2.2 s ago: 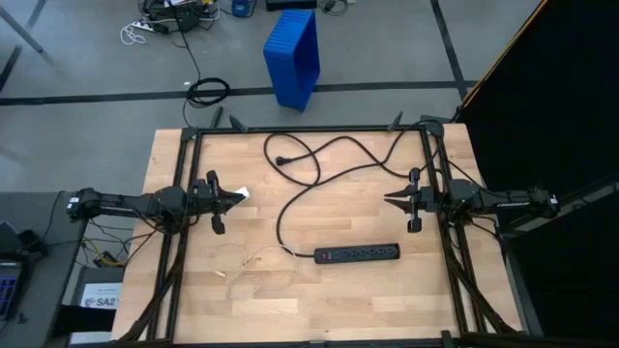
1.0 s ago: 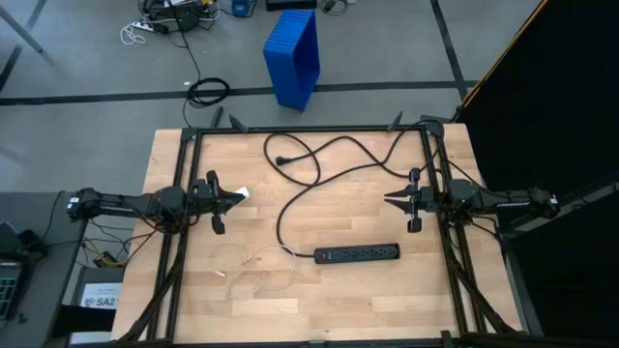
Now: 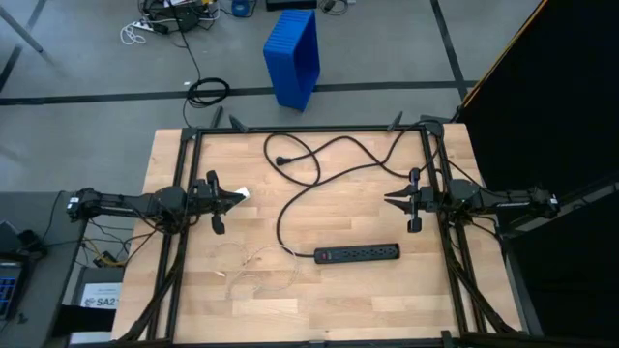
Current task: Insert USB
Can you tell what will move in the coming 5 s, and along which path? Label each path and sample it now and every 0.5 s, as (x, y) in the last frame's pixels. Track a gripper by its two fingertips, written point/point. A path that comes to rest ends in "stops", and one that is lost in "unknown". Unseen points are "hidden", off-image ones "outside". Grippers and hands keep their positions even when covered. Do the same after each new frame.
robot's left gripper: (245, 198)/(245, 198) (245, 198)/(245, 198) (245, 198)/(245, 198) (245, 198)/(245, 198) (245, 198)/(245, 198) (245, 196)/(245, 196) (235, 185)/(235, 185) (235, 178)/(235, 178) (234, 178)/(239, 187) (234, 188)/(244, 197) (235, 189)/(245, 199)

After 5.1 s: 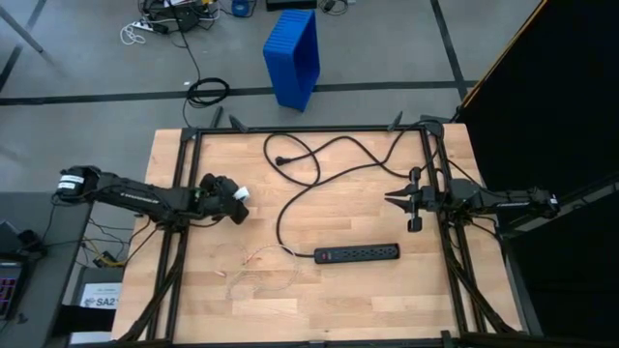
white USB charger block: (242, 194) (242, 194) (249, 190) (263, 185) (274, 186) (279, 185) (282, 185) (297, 187) stops
robot's left gripper: (235, 188)/(245, 197) (239, 189)/(247, 199) (247, 187)/(251, 195) (270, 184)/(273, 193) (278, 177)/(281, 186) (281, 181)/(284, 190) (286, 179)/(289, 188) (299, 180)/(301, 189) (298, 179)/(300, 187) (299, 181)/(301, 189) (294, 178)/(297, 189)
robot's right gripper: (385, 198)/(385, 196) (385, 197)/(385, 195) (385, 197)/(385, 195) (386, 195)/(386, 193) (401, 184)/(401, 182) (399, 173)/(399, 171) (367, 181)/(368, 179) (335, 181)/(336, 178) (301, 190)/(304, 180) (292, 188)/(295, 180) (293, 190)/(294, 186)

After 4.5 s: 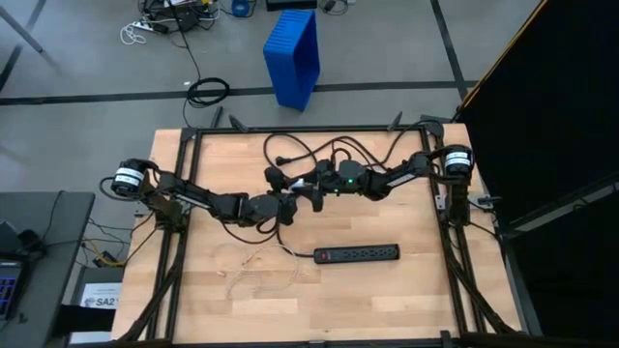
white USB charger block: (297, 185) (296, 187) (309, 194) (321, 204) (327, 216) (327, 216) (327, 216) (327, 215) (326, 215) (324, 211) (325, 205)
pale pink USB cable: (256, 270) (256, 270) (256, 270) (256, 270) (256, 270) (256, 270) (256, 270) (256, 269) (255, 268) (255, 252) (257, 245)
robot's left gripper: (299, 181)/(301, 189) (294, 178)/(297, 189) (273, 186)/(279, 200) (260, 214)/(262, 227) (230, 235)/(232, 248) (229, 266)/(230, 276) (219, 268)/(221, 278) (216, 272)/(218, 280) (216, 264)/(217, 264) (225, 220)/(225, 220) (227, 217)/(227, 217)
robot's right gripper: (292, 188)/(295, 180) (293, 190)/(294, 186) (306, 199)/(305, 195) (323, 211)/(320, 206) (324, 221)/(321, 216) (324, 220)/(320, 216) (324, 220)/(320, 216) (324, 220)/(320, 216) (323, 220)/(320, 215) (321, 216)/(318, 211) (321, 209)/(321, 204)

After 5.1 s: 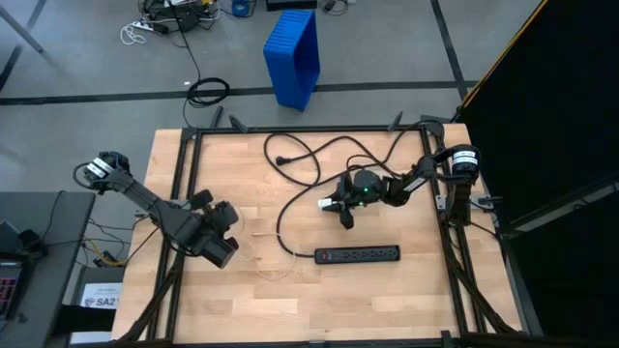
pale pink USB cable: (257, 244) (257, 243) (262, 242) (268, 242) (275, 243) stops
robot's left gripper: (227, 215)/(227, 215) (226, 216)/(226, 216) (235, 211)/(235, 211) (259, 204)/(259, 204) (280, 212)/(280, 212) (289, 208)/(289, 208) (294, 208)/(294, 208) (295, 210)/(295, 210) (290, 207)/(291, 210) (282, 210)/(283, 218) (265, 229)/(266, 237)
robot's right gripper: (323, 208)/(323, 203) (324, 211)/(324, 202) (321, 211)/(320, 201) (308, 203)/(307, 194) (293, 211)/(292, 202) (292, 211)/(291, 202) (294, 212)/(293, 206) (293, 211)/(293, 209) (293, 207)/(293, 207) (294, 197)/(294, 197) (294, 197)/(294, 197)

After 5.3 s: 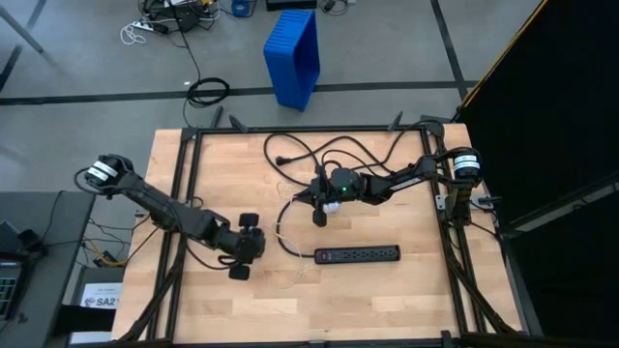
pale pink USB cable: (280, 243) (280, 243) (278, 239) (267, 214) (257, 198) (250, 198) (248, 197) (246, 193) (245, 190) stops
robot's left gripper: (263, 248)/(261, 255) (264, 245)/(261, 252) (265, 246)/(262, 251) (270, 206)/(270, 206) (231, 139)/(231, 139) (238, 165)/(238, 165) (236, 172)/(241, 179) (268, 189)/(272, 199) (276, 197)/(278, 207) (286, 195)/(288, 205) (295, 197)/(297, 205)
robot's right gripper: (294, 198)/(294, 198) (294, 199)/(294, 199) (294, 200)/(294, 200) (297, 203)/(297, 203) (296, 217)/(296, 217) (297, 232)/(297, 232) (297, 230)/(297, 230) (292, 214)/(292, 214) (290, 199)/(290, 199) stops

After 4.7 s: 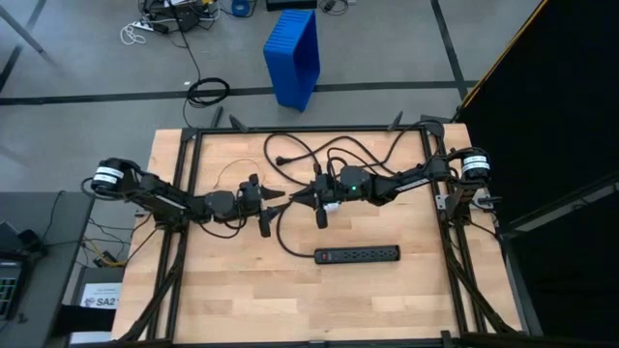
robot's left gripper: (288, 194)/(290, 204) (295, 199)/(296, 204) (294, 206)/(294, 206) (285, 212)/(285, 212) (292, 208)/(292, 208) (289, 210)/(289, 210) (296, 213)/(296, 213) (290, 215)/(290, 215) stops
robot's right gripper: (290, 198)/(290, 198) (290, 199)/(290, 199) (294, 205)/(294, 204) (298, 207)/(298, 200) (298, 212)/(298, 200) (304, 212)/(304, 201) (302, 213)/(302, 201) (294, 213)/(293, 200) (294, 219)/(293, 206) (291, 219)/(290, 208) (291, 215)/(291, 213)

